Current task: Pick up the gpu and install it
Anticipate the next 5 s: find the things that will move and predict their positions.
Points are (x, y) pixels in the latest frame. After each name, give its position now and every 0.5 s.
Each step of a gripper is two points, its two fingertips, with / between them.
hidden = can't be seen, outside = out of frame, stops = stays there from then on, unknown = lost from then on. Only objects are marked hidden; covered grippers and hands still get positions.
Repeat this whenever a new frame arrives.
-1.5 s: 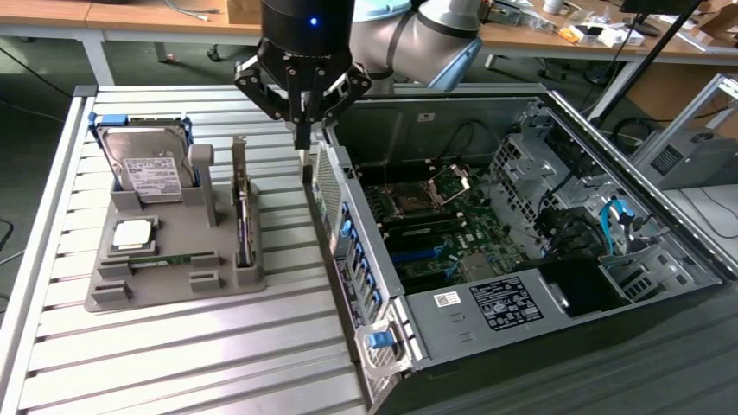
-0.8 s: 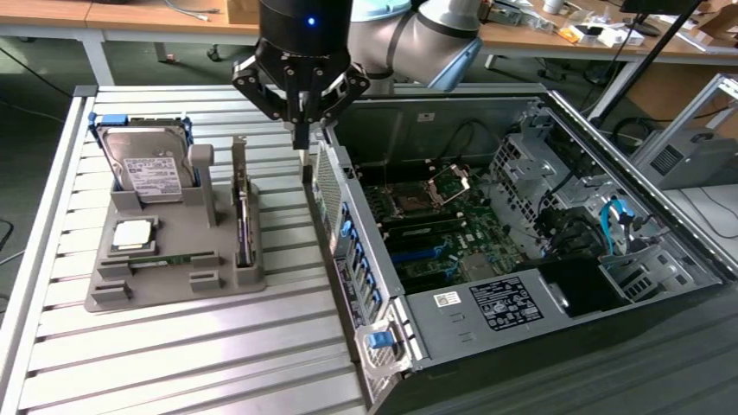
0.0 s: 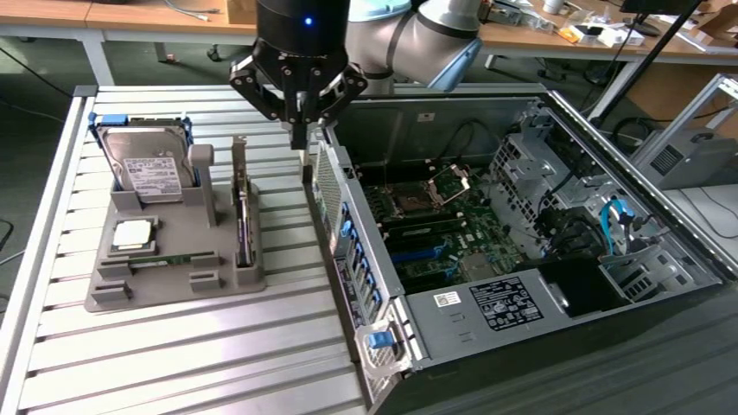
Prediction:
gripper: (299, 144)/(296, 144) (298, 144)/(295, 144) (297, 144)/(294, 144) (295, 144)/(292, 144) (294, 144)/(291, 144) (292, 145)/(289, 145) (291, 145)/(287, 145) (289, 145)/(285, 145) (286, 145)/(283, 145) stops

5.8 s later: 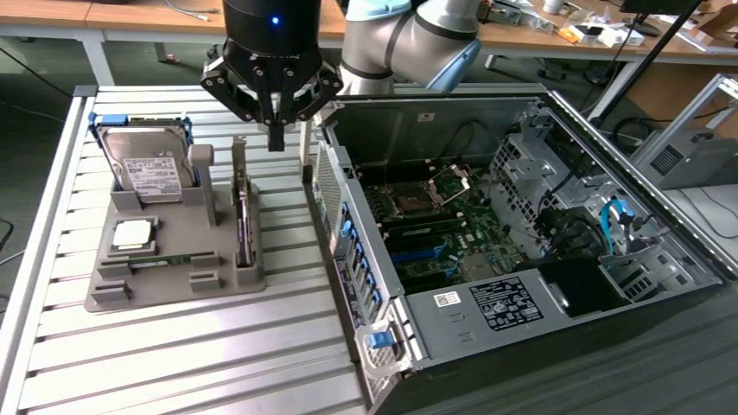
gripper: (277, 146)/(274, 146) (275, 146)/(272, 146) (273, 146)/(270, 146) (271, 146)/(268, 146) (269, 146)/(266, 146) (266, 147)/(263, 147) (263, 147)/(260, 147) (259, 147)/(256, 147) stops

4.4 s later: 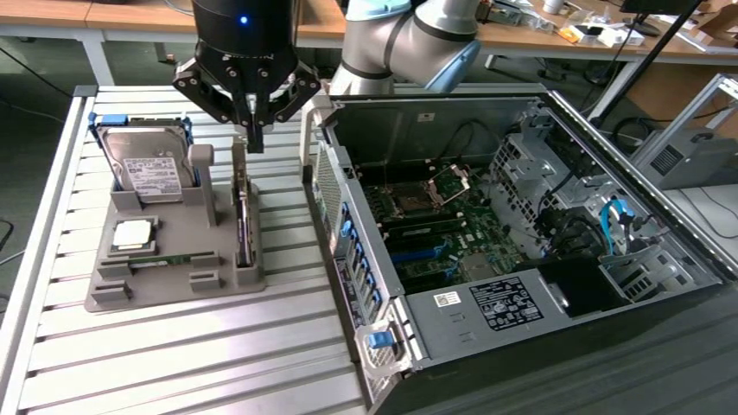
gripper: (257, 147)/(253, 148) (254, 148)/(251, 148) (252, 148)/(249, 148) (250, 148)/(247, 148) (249, 148)/(245, 148) (247, 148)/(244, 148) (245, 149)/(242, 149) (244, 149)/(240, 149) (240, 149)/(237, 149) stops

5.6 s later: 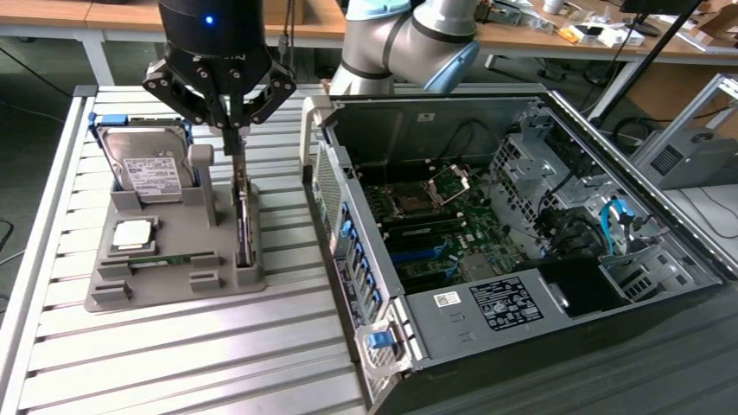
gripper: (234, 150)/(230, 150) (233, 150)/(230, 150) (233, 150)/(230, 150) (234, 150)/(230, 150) (244, 149)/(219, 150) (255, 147)/(207, 148) stops

